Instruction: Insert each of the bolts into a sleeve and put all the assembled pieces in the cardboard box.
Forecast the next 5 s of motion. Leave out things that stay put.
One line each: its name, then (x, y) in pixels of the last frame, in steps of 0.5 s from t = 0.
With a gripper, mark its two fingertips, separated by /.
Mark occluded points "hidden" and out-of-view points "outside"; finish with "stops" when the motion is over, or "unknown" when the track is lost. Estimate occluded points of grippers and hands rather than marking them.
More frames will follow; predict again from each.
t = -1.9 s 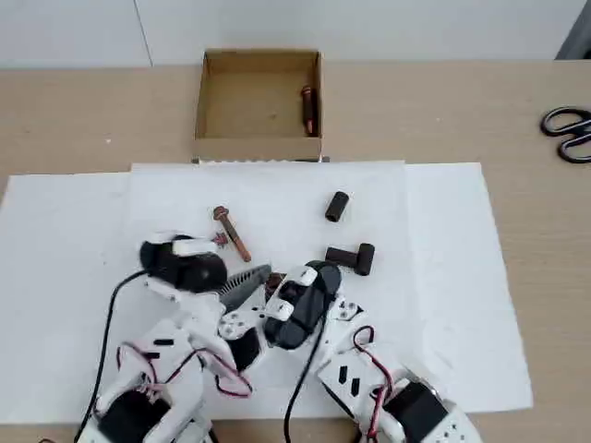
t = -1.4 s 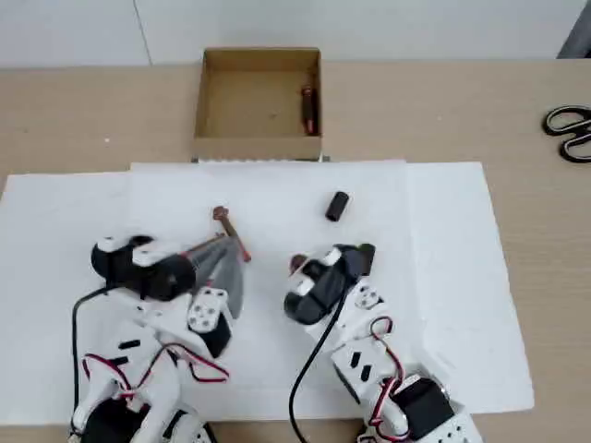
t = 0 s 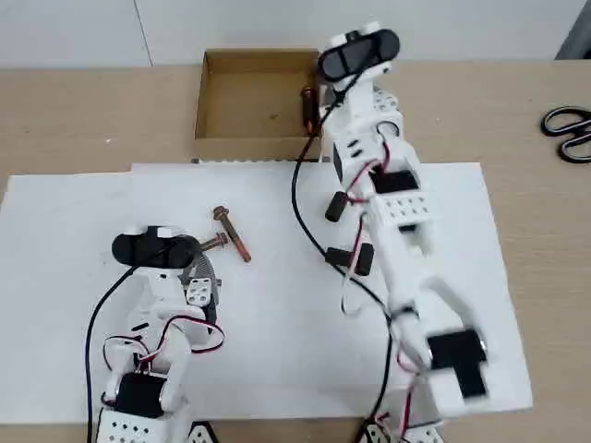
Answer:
black sleeve: (337, 206) (337, 206) (337, 206) (337, 206) (337, 206) (337, 206) (337, 206) (338, 205) (337, 194) (336, 177) hidden
right gripper: (327, 91)/(345, 86) (290, 86)/(325, 78) (289, 103)/(327, 91) (292, 130)/(331, 119) (301, 169)/(341, 166) (309, 190)/(351, 199) (311, 199)/(351, 207) (320, 203)/(350, 209) (327, 191)/(348, 197) (347, 189)/(369, 193) (397, 238)/(419, 244)

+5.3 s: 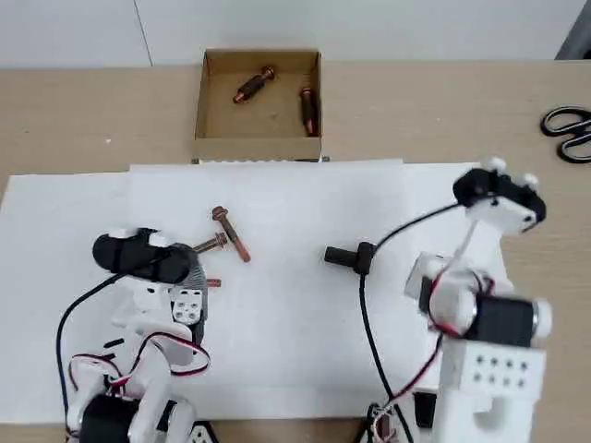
black sleeve: hidden hidden (452, 295) (452, 295) (452, 295) (452, 295) (452, 295) (452, 295) (452, 290) (406, 274) (345, 289)
copper-coloured bolt: (199, 248) hidden hidden hidden hidden hidden hidden (197, 248) hidden (169, 148) (156, 215)
left gripper: (179, 246)/(188, 246) (184, 245)/(193, 254) (188, 244)/(198, 261) (194, 234)/(211, 260) (195, 235)/(213, 262) (196, 234)/(213, 260) (197, 236)/(210, 255) (199, 241)/(205, 252) (197, 199)/(204, 209) (163, 148)/(177, 149) (150, 212)/(169, 209)
right gripper: (424, 283)/(446, 291) (432, 289)/(454, 297) (440, 295)/(462, 303) (440, 295)/(462, 302) (440, 295)/(463, 303) (440, 295)/(463, 303) (440, 295)/(463, 303) (440, 295)/(463, 303) (440, 291)/(462, 297) (395, 277)/(417, 277) (339, 294)/(358, 286)

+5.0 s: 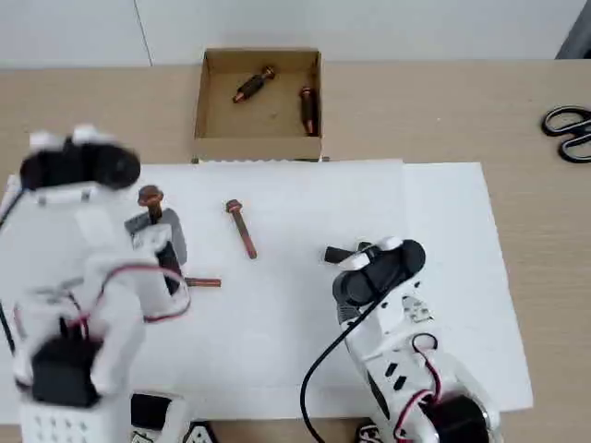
black sleeve: (345, 289) (301, 280) (270, 291) (265, 292) (271, 285) (276, 277) (274, 280) (267, 286) stops
copper-coloured bolt: (156, 215) (171, 248) (175, 237) (191, 229) (213, 236) (229, 245) (235, 245) (238, 249) (239, 253) (251, 265) (267, 282)
left gripper: (150, 212)/(169, 209) (155, 243)/(173, 234) (158, 233)/(176, 223) (175, 226)/(192, 216) (198, 232)/(214, 222) (214, 239)/(231, 231) (219, 238)/(237, 231) (223, 241)/(241, 234) (224, 246)/(241, 238) (237, 258)/(253, 253) (243, 266)/(277, 267)
right gripper: (339, 294)/(358, 286) (295, 288)/(311, 275) (265, 299)/(280, 284) (259, 301)/(275, 285) (264, 293)/(280, 278) (269, 286)/(286, 271) (266, 288)/(283, 273) (260, 294)/(277, 278) stops

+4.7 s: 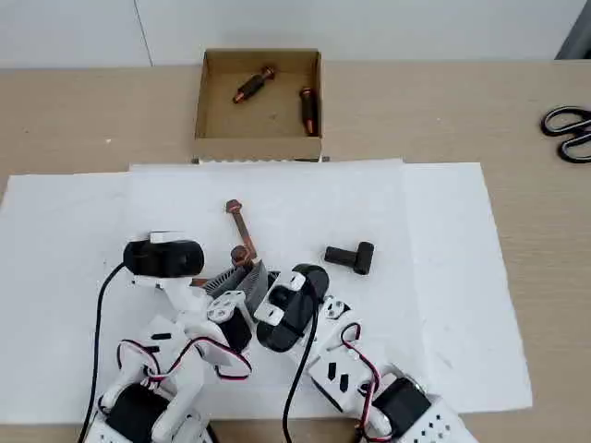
black sleeve: (271, 285) (272, 283) (286, 267) (316, 234) (331, 196) hidden hidden hidden (293, 112) hidden (293, 112)
copper-coloured bolt: (258, 272) (272, 283) (287, 268) (316, 233) (331, 195) hidden hidden hidden hidden hidden (293, 113)
left gripper: (245, 266)/(261, 261) (239, 264)/(278, 268) (220, 254)/(249, 259) (191, 253)/(207, 255) (174, 252)/(182, 252) stops
right gripper: (262, 294)/(279, 279) (265, 291)/(282, 276) (278, 275)/(295, 261) (306, 238)/(327, 230) (312, 180)/(333, 174) (279, 93)/(298, 83) (270, 94)/(295, 75) (276, 111)/(304, 87) (292, 138)/(320, 113) (319, 205)/(343, 176) (339, 267)/(356, 235)

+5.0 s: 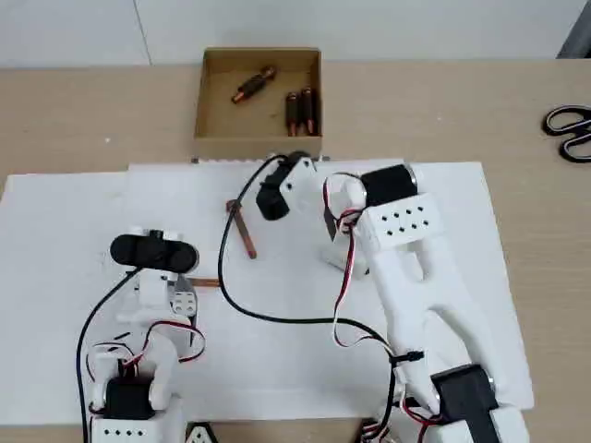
left gripper: (174, 252)/(182, 252) (174, 252)/(182, 252) (174, 252)/(182, 252) (174, 252)/(182, 252) (174, 252)/(182, 252) (157, 247)/(166, 247) (140, 243)/(150, 243) (171, 234)/(191, 230) (201, 226)/(233, 218) (223, 223)/(260, 213) (234, 224)/(258, 219)
right gripper: (339, 267)/(356, 235) (338, 273)/(353, 240) (336, 263)/(349, 236) (335, 253)/(345, 231) (333, 244)/(341, 227) (367, 255)/(374, 237) (400, 266)/(406, 246) (429, 278)/(435, 259) (457, 291)/(465, 271) (475, 298)/(482, 279) (475, 298)/(482, 279)

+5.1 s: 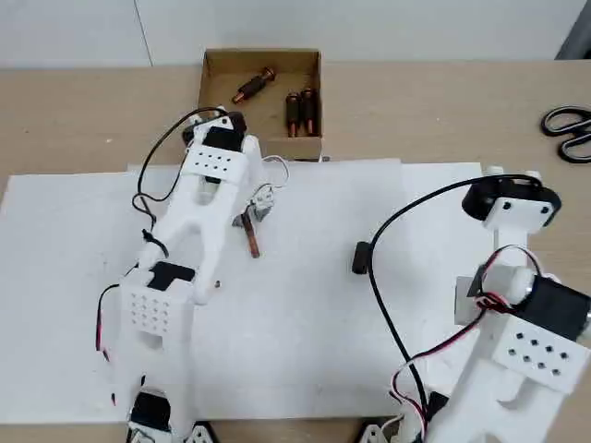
copper-coloured bolt: (248, 228) (241, 231) (219, 189) (185, 212) (169, 248) (174, 235) (223, 245) (246, 254) (251, 251) (253, 254) (267, 281)
black sleeve: hidden hidden (467, 269) (459, 269) (376, 272) (308, 284) (284, 287) (281, 287) (281, 287) (280, 288) (277, 291)
left gripper: (236, 224)/(257, 220) (231, 227)/(248, 222) (209, 178)/(225, 176) (176, 210)/(196, 210) (161, 245)/(183, 241) (157, 231)/(177, 220) (205, 236)/(226, 227) (227, 243)/(249, 236) (232, 241)/(254, 234) (234, 243)/(257, 235) (247, 267)/(271, 263)
right gripper: (475, 298)/(482, 279) (475, 298)/(482, 279) (459, 282)/(480, 276) (443, 268)/(471, 270) (361, 275)/(388, 274) (300, 293)/(320, 279) (277, 296)/(294, 279) (274, 296)/(291, 279) (274, 296)/(291, 279) (273, 297)/(290, 279) (270, 300)/(287, 282)

